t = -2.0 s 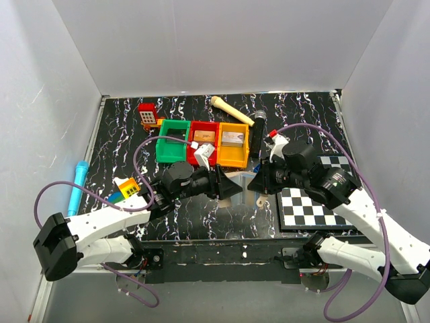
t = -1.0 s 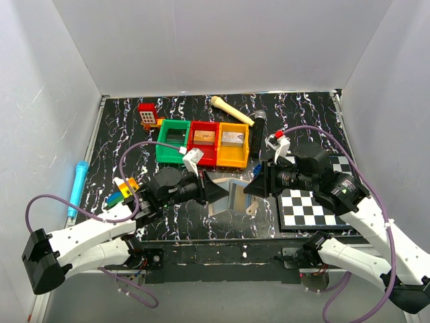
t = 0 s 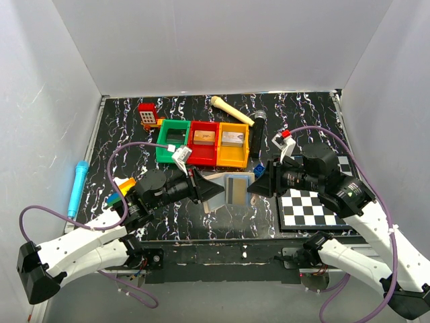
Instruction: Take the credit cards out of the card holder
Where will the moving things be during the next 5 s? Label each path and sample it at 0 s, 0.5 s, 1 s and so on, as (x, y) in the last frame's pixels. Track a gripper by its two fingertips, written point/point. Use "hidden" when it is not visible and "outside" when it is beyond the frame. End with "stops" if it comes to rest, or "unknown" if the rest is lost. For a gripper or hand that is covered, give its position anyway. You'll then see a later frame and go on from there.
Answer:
robot's left gripper: (224, 187)/(224, 187) (224, 187)/(224, 187) (227, 188)/(227, 188) (223, 185)/(229, 189) (222, 183)/(230, 189) (223, 180)/(235, 184) (221, 177)/(237, 181) (218, 176)/(237, 179) (219, 176)/(238, 180) (224, 178)/(242, 182) (225, 179)/(234, 181)

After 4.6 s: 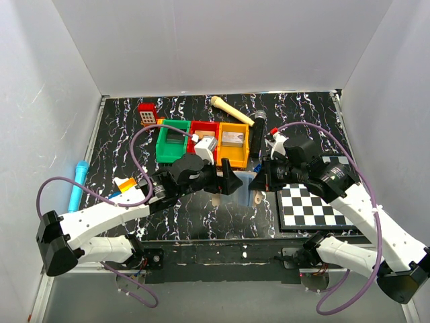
tan card holder with clear sleeves: (236, 189) (231, 191) (226, 193) (224, 202) (224, 204) stops
gold credit card: hidden hidden (214, 195) (214, 203) (214, 204) (213, 205) stops
robot's left gripper: (225, 178)/(241, 181) (226, 180)/(231, 181) (216, 187)/(216, 187) (216, 195)/(216, 195) (217, 197)/(217, 197) (215, 199)/(215, 199) (213, 200)/(216, 200) (198, 199)/(210, 199) (203, 196)/(204, 196) (208, 204)/(208, 204) (205, 207)/(205, 207)
robot's right gripper: (250, 186)/(251, 186) (251, 186)/(251, 186) (247, 188)/(255, 185) (238, 190)/(242, 188) (230, 196)/(233, 195) (228, 199)/(230, 199) (229, 205)/(231, 206) (230, 203)/(234, 204) (230, 194)/(236, 193) (224, 201)/(231, 200) (216, 199)/(224, 199)

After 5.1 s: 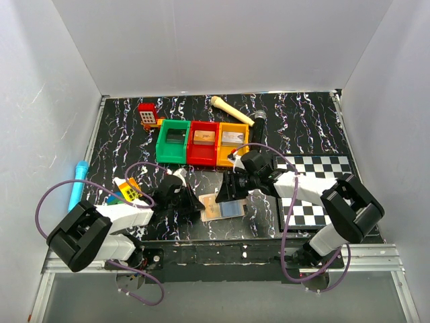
robot's right gripper: (216, 200)/(224, 199) (214, 202)/(221, 202) (214, 202)/(220, 202) (213, 204)/(219, 204) (212, 203)/(218, 203) (210, 204)/(216, 204) stops

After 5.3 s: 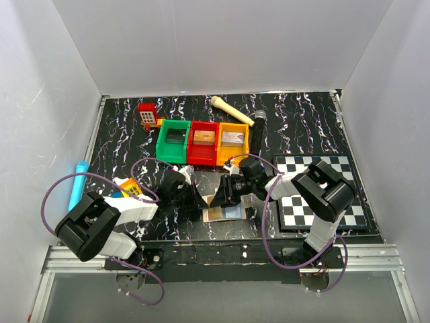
gold credit card: (214, 208) (215, 209) (216, 208) (217, 207) (219, 207) (220, 207) (221, 207) stops
robot's right gripper: (210, 205)/(214, 206) (212, 206)/(216, 207) (212, 206)/(216, 207) (214, 205)/(218, 206) (216, 206)/(220, 207) (219, 206)/(222, 206) (222, 206)/(225, 207) (223, 205)/(226, 206) stops

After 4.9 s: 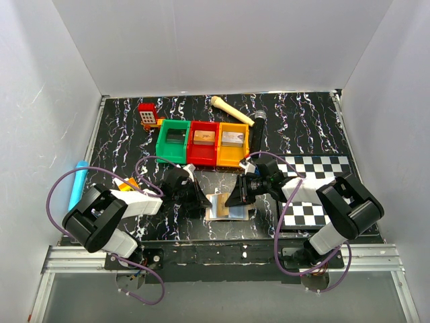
gold credit card: (224, 205) (225, 206) (230, 206) (235, 202) (235, 192) (230, 199) (225, 200) (222, 199) (222, 202) (222, 205) (222, 207)
robot's left gripper: (211, 205)/(211, 205) (211, 205)/(211, 205) (210, 205)/(210, 205) (205, 204)/(212, 202) (198, 185)/(207, 184) (210, 192)/(213, 196) (212, 194)/(212, 198) (214, 199)/(214, 202) (215, 200)/(215, 203) (215, 204)/(215, 205) (215, 205)/(215, 207)
robot's right gripper: (225, 203)/(227, 204) (228, 206)/(228, 206) (234, 205)/(234, 205) (239, 203)/(239, 203) (242, 189)/(242, 189) (235, 199)/(235, 199) (231, 200)/(231, 200) (228, 198)/(228, 198) (227, 200)/(227, 200) (228, 205)/(228, 205) (228, 207)/(228, 207)

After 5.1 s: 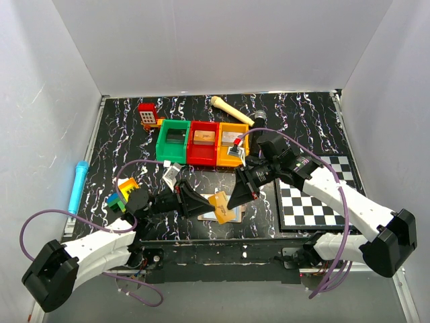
gold credit card: (222, 207) (220, 206) (212, 175) (205, 140) (204, 137) stops
robot's left gripper: (215, 206)/(215, 207) (214, 206)/(214, 206) (204, 179)/(204, 179) (200, 137)/(200, 137) (201, 139)/(201, 139) (202, 137)/(202, 137) (203, 136)/(203, 136) (200, 135)/(200, 135) (203, 136)/(203, 136) (205, 134)/(205, 132) (207, 135)/(208, 131)
robot's right gripper: (228, 207)/(228, 207) (227, 207)/(228, 204) (236, 190)/(245, 183) (246, 191)/(257, 185) (250, 191)/(260, 184) (255, 193)/(265, 187) (256, 193)/(267, 187) stops

